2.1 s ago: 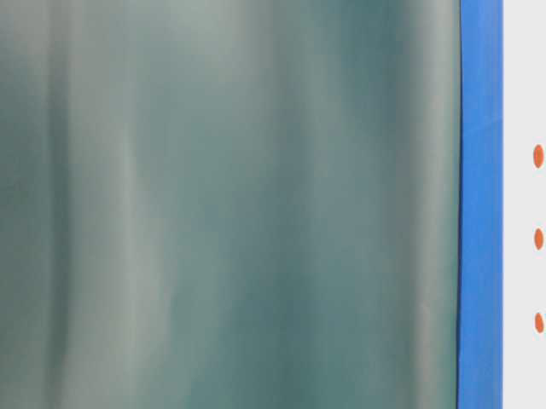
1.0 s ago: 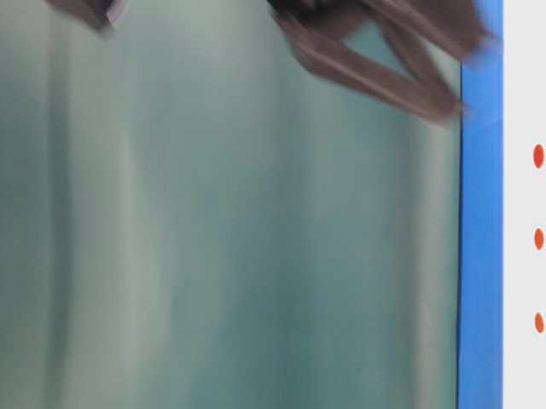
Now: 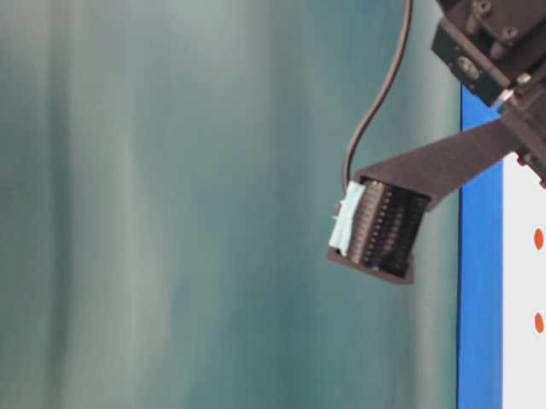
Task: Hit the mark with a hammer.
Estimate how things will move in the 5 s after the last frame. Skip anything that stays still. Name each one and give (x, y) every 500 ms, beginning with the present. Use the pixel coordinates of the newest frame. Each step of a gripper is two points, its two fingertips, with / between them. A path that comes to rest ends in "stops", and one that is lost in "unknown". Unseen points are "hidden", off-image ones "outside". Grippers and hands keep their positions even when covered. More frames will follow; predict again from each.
wooden mallet: hidden hidden hidden (387, 258) (345, 235) (303, 253) (287, 260) (280, 261) (275, 262) (277, 262) (291, 266)
robot's left gripper: outside outside outside outside outside outside outside outside (220, 342)/(158, 355) (210, 342)/(173, 348) (214, 342)/(179, 348)
robot's right gripper: outside outside outside (391, 223)/(389, 224) (356, 229)/(352, 227) (309, 254)/(299, 256) (297, 256)/(284, 259) (284, 261)/(271, 264) (282, 262)/(270, 264) (285, 262)/(272, 264) (301, 260)/(260, 266)

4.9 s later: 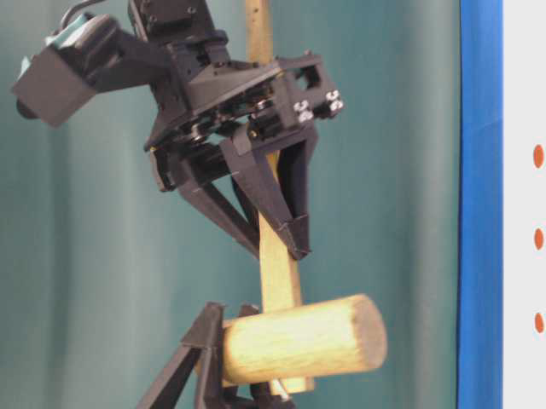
wooden mallet: (280, 262) (337, 281) (354, 291) (353, 287) (350, 286) (347, 270) (341, 227) (365, 216) (414, 223) (360, 189) (376, 163)
robot's left gripper: (212, 342)/(176, 348) (230, 353)/(209, 360) (238, 355)/(235, 365) (221, 357)/(218, 371) (224, 358)/(226, 373) (209, 361)/(207, 383) outside outside outside outside outside
robot's right gripper: (294, 261)/(270, 265) (296, 221)/(257, 226) (332, 203)/(307, 200) (410, 241)/(376, 234) (399, 239)/(396, 239) (400, 231)/(397, 230) (371, 156)/(370, 156) (367, 158)/(366, 157) (525, 184)/(522, 183) (433, 173)/(431, 172) (366, 98)/(366, 98)

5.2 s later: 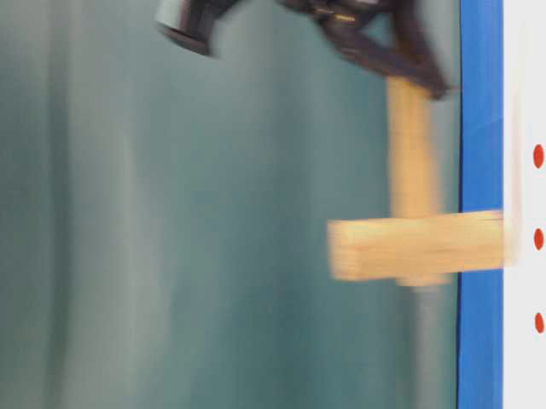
wooden mallet: (413, 153) (426, 133) (367, 106) (402, 83) (438, 91) (407, 162) (376, 233) (362, 264) (362, 264) (358, 266) (354, 268)
robot's left gripper: outside outside outside outside outside outside outside outside (256, 403)/outside (275, 341)/(270, 356) (277, 343)/(275, 352)
robot's right gripper: (440, 97)/(438, 97) (495, 85)/(492, 85) (388, 25)/(387, 26) outside (446, 8)/(444, 9) (394, 26)/(393, 27) (399, 158)/(398, 158) (396, 202)/(395, 201) (395, 203)/(394, 202) (393, 204)/(392, 203) (387, 208)/(386, 207)

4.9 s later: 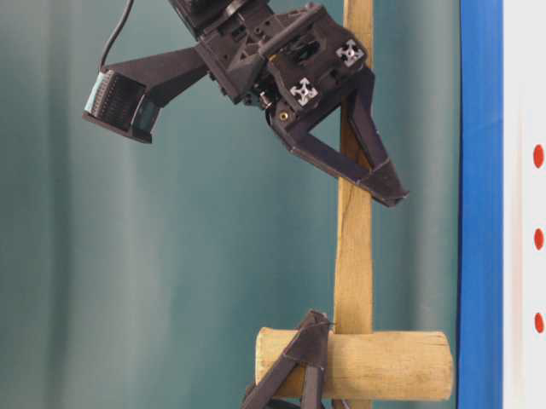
wooden mallet: (354, 268) (353, 268) (371, 276) (370, 280) (369, 284) (372, 283) (377, 280) (401, 219) hidden hidden hidden
robot's left gripper: (277, 343)/(275, 352) (276, 343)/(274, 352) (295, 348)/(286, 354) (307, 349)/(262, 341) (320, 355)/(269, 342) (324, 353)/(274, 340) (339, 356)/(252, 334) (309, 382)/(257, 379) outside stops
robot's right gripper: (387, 208)/(386, 207) (387, 209)/(385, 208) (362, 208)/(348, 202) (370, 202)/(338, 207) (438, 210)/(394, 219) (416, 215)/(409, 217) (415, 216)/(408, 217) (429, 131)/(424, 133) (423, 81)/(421, 84) (492, 67)/(489, 73) outside

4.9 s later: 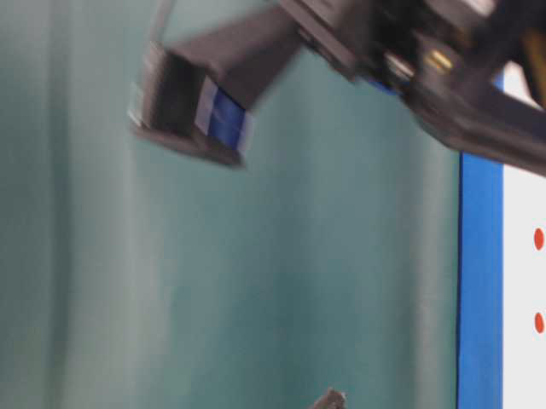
robot's right gripper: outside outside outside outside outside (483, 135)/(435, 152) outside/(332, 17) outside outside outside outside

